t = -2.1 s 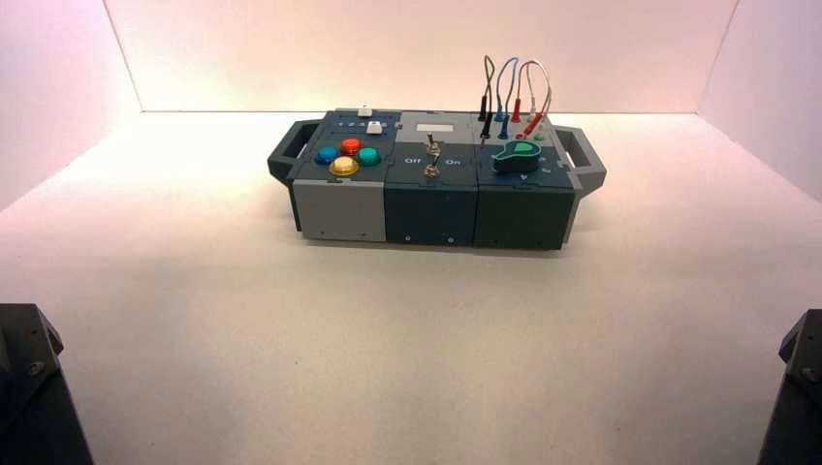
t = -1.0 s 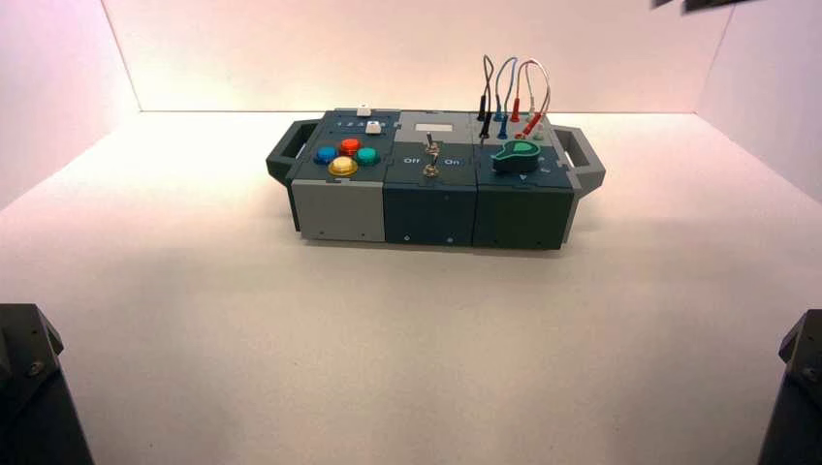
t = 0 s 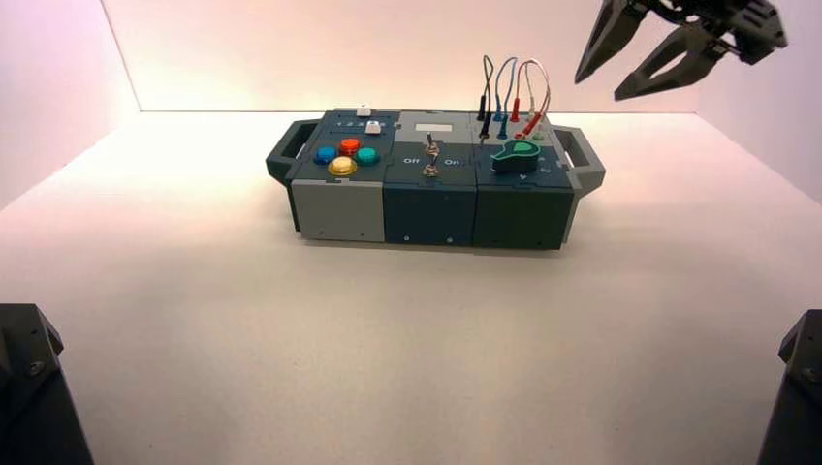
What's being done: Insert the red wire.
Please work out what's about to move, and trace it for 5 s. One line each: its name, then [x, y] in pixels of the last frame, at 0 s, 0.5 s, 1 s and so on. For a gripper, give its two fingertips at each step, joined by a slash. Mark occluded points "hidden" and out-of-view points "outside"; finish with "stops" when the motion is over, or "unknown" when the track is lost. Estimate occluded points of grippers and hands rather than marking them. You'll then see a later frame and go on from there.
robot's left gripper: outside outside [246, 2]/[247, 2] [258, 14]/[258, 14] [273, 28]/[273, 28] stops
robot's right gripper: [569, 53]/[649, 95] [553, 71]/[631, 108] [529, 72]/[603, 109] [509, 81]/[578, 116] [501, 93]/[563, 126] [503, 97]/[559, 126] [503, 103]/[554, 130] [502, 103]/[553, 130] [503, 104]/[548, 128] [510, 114]/[539, 129] [509, 113]/[540, 130]

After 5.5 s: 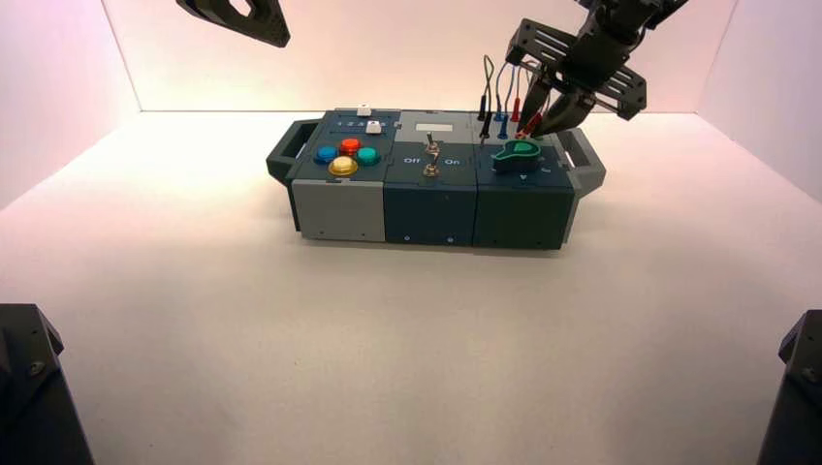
red wire with plugs: [532, 100] [530, 98] [530, 92] [519, 89] [520, 94] [521, 90] [524, 87] [524, 85] [524, 89] [524, 94] [524, 97]
robot's right gripper: [510, 114]/[537, 128] [520, 113]/[529, 117] [527, 102]/[531, 103] [506, 99]/[509, 100] [509, 110]/[513, 110] [515, 99]/[518, 99] [524, 95]/[527, 95] [525, 90]/[529, 89] [524, 102]/[527, 101] [522, 107]/[525, 107] [521, 113]/[524, 113]

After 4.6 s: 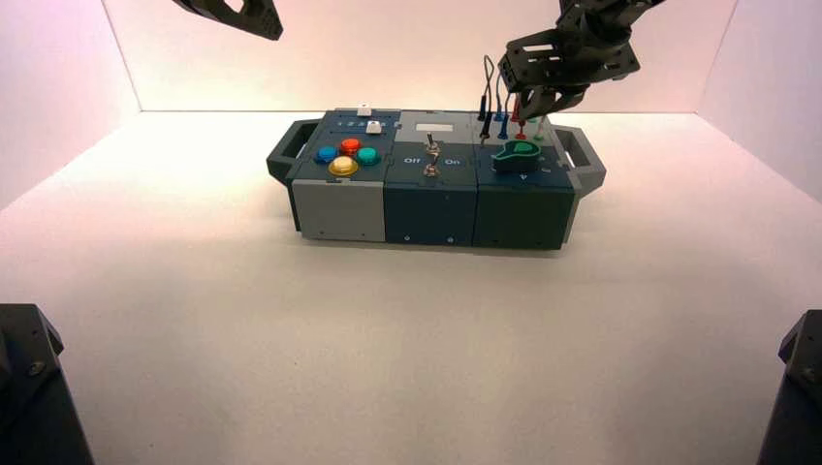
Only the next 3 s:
robot's left gripper: [267, 22]/[267, 22] [267, 20]/[267, 20] [266, 17]/[266, 17] [263, 15]/[263, 15] [253, 0]/[253, 0] outside [230, 13]/[230, 14]
robot's right gripper: [522, 108]/[525, 108] [522, 114]/[525, 114] [526, 125]/[529, 124] [526, 129]/[529, 129] [530, 131]/[532, 130] [521, 130]/[571, 123] [558, 62]/[615, 58]

